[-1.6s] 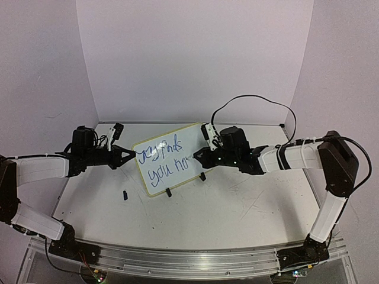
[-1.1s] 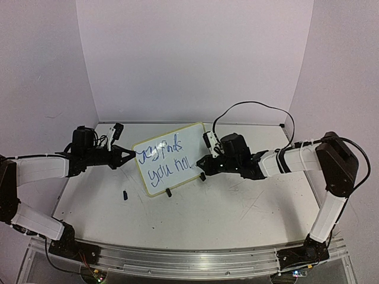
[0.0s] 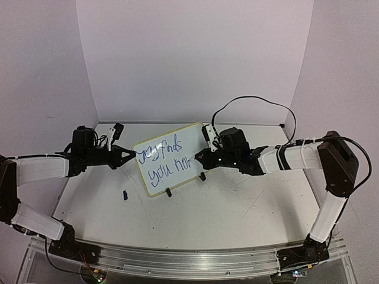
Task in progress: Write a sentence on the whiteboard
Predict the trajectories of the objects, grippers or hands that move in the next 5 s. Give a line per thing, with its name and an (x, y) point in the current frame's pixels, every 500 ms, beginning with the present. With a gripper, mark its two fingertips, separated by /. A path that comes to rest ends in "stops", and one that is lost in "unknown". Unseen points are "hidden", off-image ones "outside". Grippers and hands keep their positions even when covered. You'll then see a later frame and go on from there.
whiteboard marker: (198, 157) (199, 159) (201, 161) (202, 163) (202, 160) (201, 156) (201, 154) (202, 156) (204, 158) (208, 156) (219, 149)
right gripper: (195, 156)/(195, 158) (196, 158)/(196, 160) (197, 160)/(197, 162) (198, 162)/(198, 165) (198, 158)/(198, 161) (197, 154)/(197, 156) (198, 153)/(198, 155) (199, 155)/(199, 157) (200, 157)/(200, 159) (204, 155)/(204, 157) (216, 147)/(216, 150)

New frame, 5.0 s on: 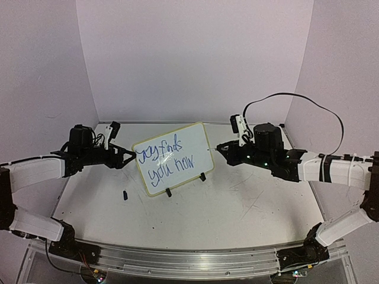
whiteboard marker: (220, 149) (227, 149) (230, 150) (231, 151) (231, 151) (231, 151) (224, 153) (210, 157) (198, 160) (188, 162) (180, 164)
dark marker cap: (125, 195) (125, 195) (125, 195) (125, 195) (125, 196) (123, 197) (129, 197) (149, 187) (161, 174) stops
left gripper: (136, 154)/(136, 156) (126, 170)/(118, 177) (122, 189)/(110, 197) (127, 193)/(118, 199) (128, 192)/(122, 197) (126, 193)/(122, 197) (132, 192)/(129, 196) (152, 182)/(151, 186) (165, 171)/(163, 175) stops
right gripper: (217, 146)/(217, 149) (223, 147)/(223, 150) (227, 148)/(227, 151) (227, 149)/(227, 152) (227, 149)/(227, 152) (227, 149)/(227, 152) (221, 150)/(221, 154) (208, 153)/(208, 157) (197, 156)/(197, 160) (185, 159)/(186, 163) (176, 162)/(178, 165)

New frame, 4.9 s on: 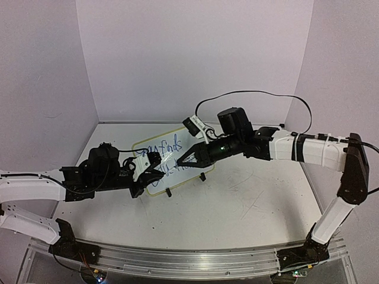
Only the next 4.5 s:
whiteboard marker: (181, 163) (178, 165) (174, 169) (174, 173) (194, 182) (215, 191) (235, 199) (248, 203) (249, 207) (248, 206)
dark marker cap: (161, 175) (161, 178) (159, 180) (162, 182) (183, 189) (205, 197) (226, 204) (242, 210) (250, 218) (250, 218)
left gripper: (165, 173)/(163, 176) (164, 175)/(163, 179) (163, 177)/(162, 181) (161, 177)/(161, 181) (159, 168)/(164, 177) (157, 159)/(168, 173) (155, 150)/(171, 168) (154, 145)/(171, 159) (134, 128)/(154, 137) (110, 105)/(136, 106)
right gripper: (176, 162)/(178, 165) (174, 163)/(175, 167) (170, 168)/(171, 172) (170, 172)/(171, 176) (191, 180)/(193, 183) (213, 187)/(216, 191) (235, 194)/(238, 198) (250, 197)/(253, 203) (270, 172)/(275, 182) (298, 125)/(307, 138)

